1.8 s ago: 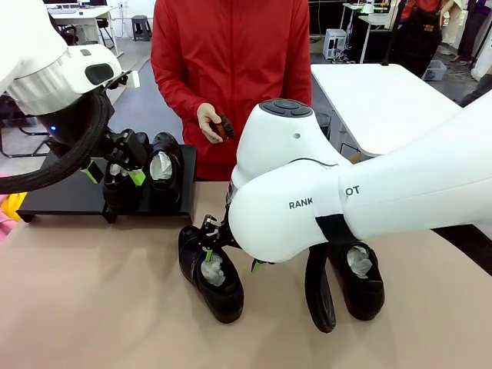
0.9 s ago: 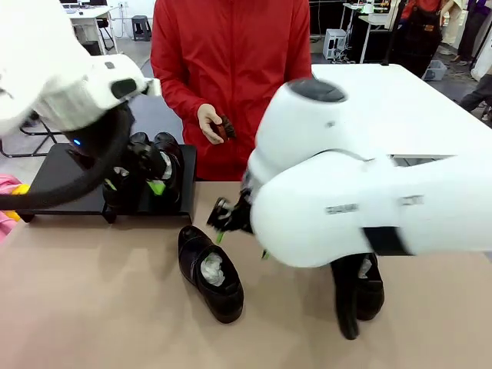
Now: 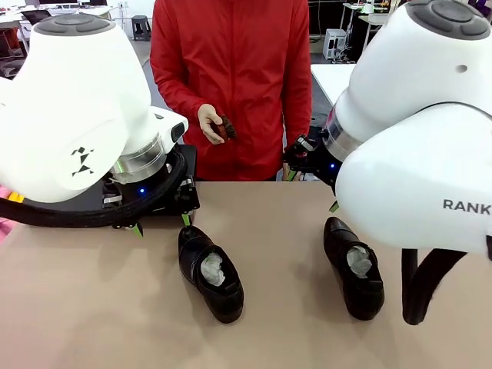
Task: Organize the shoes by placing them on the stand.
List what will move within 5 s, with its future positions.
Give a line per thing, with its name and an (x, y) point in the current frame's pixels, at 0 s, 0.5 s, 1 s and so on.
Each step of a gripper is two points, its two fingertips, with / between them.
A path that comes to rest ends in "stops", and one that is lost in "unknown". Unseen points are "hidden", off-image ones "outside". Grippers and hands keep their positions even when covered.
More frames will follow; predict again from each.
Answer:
black leather shoe: (211, 274) (211, 274) (211, 274) (211, 274) (211, 274) (211, 274) (211, 274) (183, 257) (149, 236) (116, 212) (86, 174)
robot's left gripper: (186, 222)/(144, 231) (211, 229)/(172, 242) (238, 232)/(204, 249) (250, 246)/(216, 262) (247, 255)/(215, 270) (243, 261)/(218, 272) (233, 267)/(226, 270) (228, 270)/(227, 270) (216, 267)/(214, 267) (137, 208)/(135, 208) (102, 168)/(100, 168)

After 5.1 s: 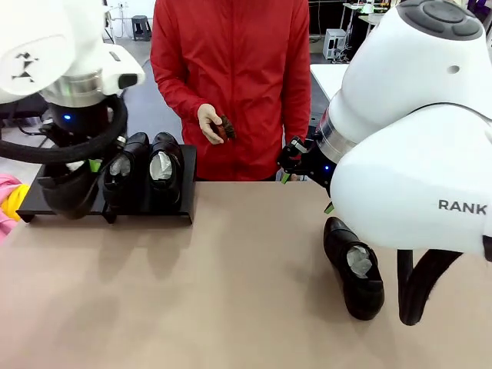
black leather shoe: (80, 166) (79, 167) (73, 166) (60, 161) (47, 156) (48, 160) (51, 166) (52, 167) stops
robot's left gripper: (93, 167)/(91, 166) (90, 168)/(88, 168) (88, 164)/(86, 164) (56, 140)/(54, 140) (51, 152)/(49, 151) (58, 165)/(56, 164) (59, 163)/(58, 163) (60, 161)/(58, 161) (62, 165)/(57, 164) (67, 165)/(43, 161) (68, 153)/(29, 148)

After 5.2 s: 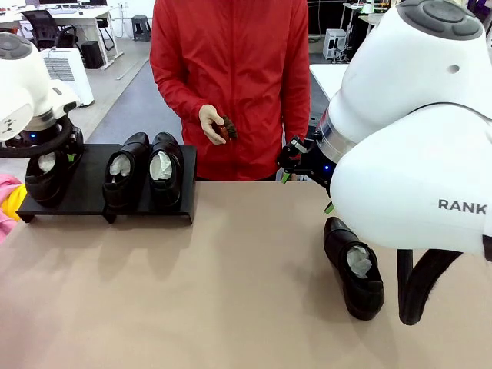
robot's left gripper: (70, 158)/(31, 153) (71, 158)/(31, 153) (68, 134)/(25, 128) (88, 129)/(43, 119) (122, 180)/(85, 170) (101, 192)/(61, 183) stops
robot's right gripper: (326, 208)/(288, 180) (326, 208)/(288, 180) (326, 208)/(288, 180) (326, 208)/(288, 180) (326, 208)/(288, 180) (326, 208)/(288, 180) (367, 244)/(318, 233) (384, 245)/(337, 246) (364, 252)/(321, 249) (356, 269)/(315, 268) (359, 273)/(319, 274)

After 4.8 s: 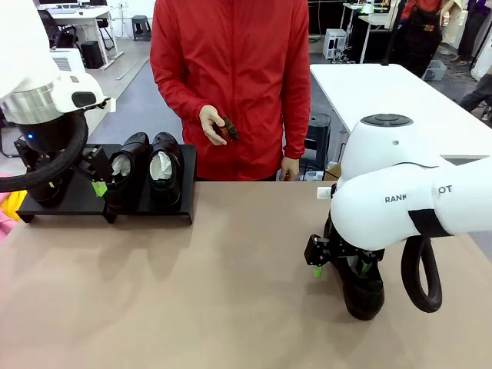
black leather shoe: (354, 268) (354, 268) (354, 268) (346, 260) (326, 244) (276, 248) (249, 258) stops
robot's right gripper: (357, 273)/(317, 273) (355, 275)/(322, 276) (344, 275)/(331, 275) (341, 273)/(339, 273) (316, 251)/(314, 250) (249, 256)/(247, 256) (235, 261)/(233, 261) (236, 255)/(223, 254) (245, 243)/(211, 237) (250, 245)/(210, 236) (250, 245)/(209, 237)

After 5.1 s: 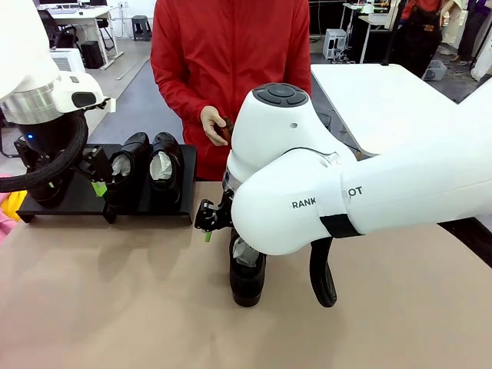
black leather shoe: (248, 258) (248, 258) (248, 258) (248, 258) (248, 258) (248, 258) (248, 258) (248, 258) (249, 258) (235, 236) (212, 197)
robot's left gripper: (101, 193)/(60, 183) (101, 193)/(60, 183) (116, 200)/(75, 190) (186, 246)/(140, 245) (223, 253)/(184, 251) (237, 258)/(200, 254) (246, 260)/(208, 256) (243, 265)/(217, 262) (236, 267)/(229, 266) (233, 268)/(231, 268) (199, 209)/(198, 209)
robot's right gripper: (250, 245)/(209, 237) (253, 240)/(211, 232) (326, 199)/(285, 178) (386, 210)/(351, 178) (389, 215)/(356, 181) stops

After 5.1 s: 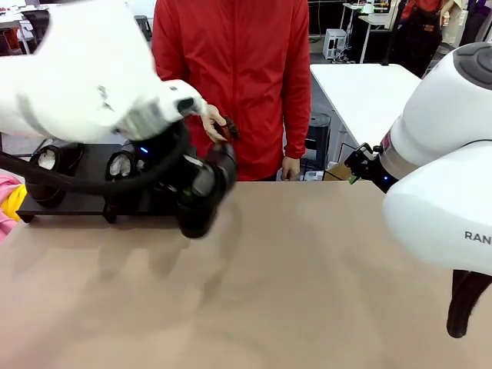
black leather shoe: (207, 189) (148, 145) (93, 111) (80, 118) (75, 123) (76, 128) (78, 139) (81, 151) (84, 161) (87, 165) (87, 168)
robot's left gripper: (183, 192)/(182, 192) (123, 137)/(121, 137) (77, 122)/(76, 122) (53, 132)/(52, 132) (59, 133)/(57, 133) (61, 138)/(59, 138) (59, 151)/(57, 151) (68, 163)/(66, 163) (69, 175)/(67, 175) (72, 176)/(71, 176) (73, 179)/(71, 179)

